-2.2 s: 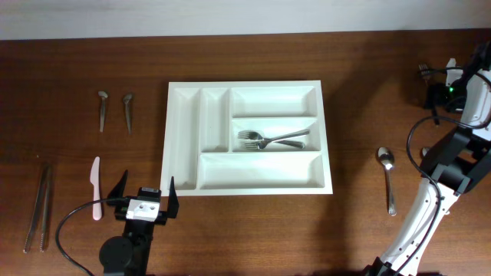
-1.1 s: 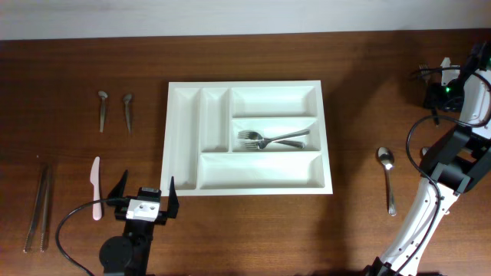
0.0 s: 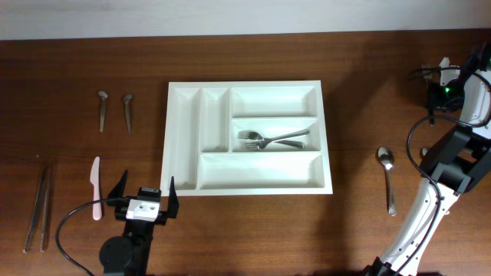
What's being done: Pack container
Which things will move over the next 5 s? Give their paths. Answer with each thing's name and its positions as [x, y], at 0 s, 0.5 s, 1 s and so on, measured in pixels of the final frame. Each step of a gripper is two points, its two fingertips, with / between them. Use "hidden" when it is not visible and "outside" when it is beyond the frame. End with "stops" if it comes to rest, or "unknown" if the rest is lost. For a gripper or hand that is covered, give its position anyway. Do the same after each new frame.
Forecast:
metal fork: [429, 95] [429, 95] [426, 95] [393, 66] [326, 47] [277, 71] [275, 115] [279, 142] stops
robot's right gripper: [428, 106]/[432, 106] [430, 106]/[430, 106] [429, 106]/[429, 106] [394, 77]/[394, 77] [332, 56]/[332, 56] [268, 75]/[270, 73] [268, 114]/[269, 112] [267, 121]/[283, 95] [325, 88]/[359, 72] [373, 135]/[418, 127] [392, 154]/[433, 156]

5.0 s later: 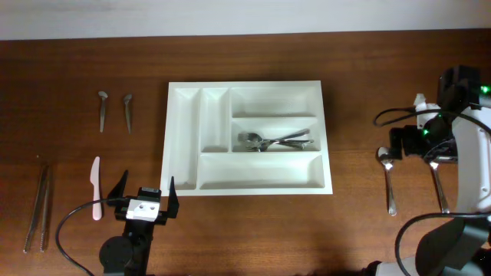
large metal spoon: [388, 180] [388, 180] [388, 180] [388, 180] [388, 180] [387, 180] [386, 180] [386, 178] [379, 156] [339, 107] [298, 103]
robot's right gripper: [391, 156]/[433, 158] [380, 174]/[418, 175] [367, 182]/[402, 181] [366, 188]/[400, 186] [368, 183]/[402, 182] [378, 181]/[392, 181] [383, 180]/[388, 180] [386, 180]/[386, 180] [387, 145]/[387, 145] [325, 96]/[326, 95] [289, 99]/[291, 97]

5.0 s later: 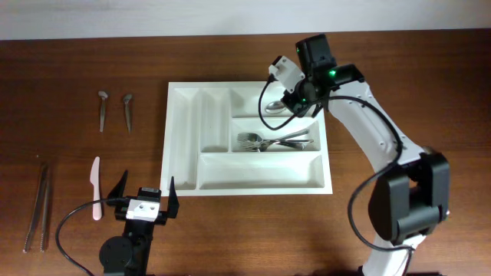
robot's right gripper: [289, 99]/[291, 97] [319, 90]/[327, 85] [332, 90]/[339, 88] [333, 86]/[338, 85] [332, 84]/[337, 83] [322, 90]/[327, 88] [330, 77]/[334, 75] [346, 59]/[350, 58] [339, 69]/[343, 68] [336, 74]/[339, 73] [333, 76]/[336, 76]

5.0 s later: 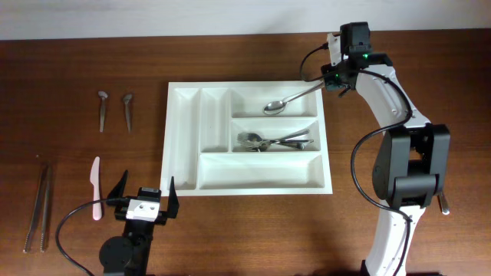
large metal spoon: [294, 98] [294, 98] [294, 98] [289, 100] [284, 101] stops
robot's right gripper: [333, 76]/[336, 76] [331, 84]/[333, 84] [332, 83]/[332, 83] [322, 84]/[322, 84] [317, 90]/[317, 90] [320, 72]/[320, 72] [321, 74]/[321, 74] [318, 78]/[318, 78] [318, 81]/[318, 81] [316, 82]/[316, 82] [315, 84]/[315, 84]

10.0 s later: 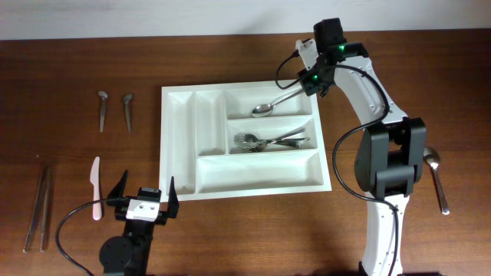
large metal spoon: [282, 100] [282, 101] [280, 102] [279, 103] [278, 103] [278, 103] [277, 104] [273, 107] stops
robot's right gripper: [309, 82]/[309, 82] [313, 82]/[313, 82] [312, 84]/[312, 84] [309, 87]/[309, 87] [299, 89]/[299, 89] [304, 88]/[304, 88] [302, 90]/[302, 90] [299, 92]/[299, 92] [333, 69]/[333, 69] [396, 71]/[396, 71] [438, 144]/[443, 145]

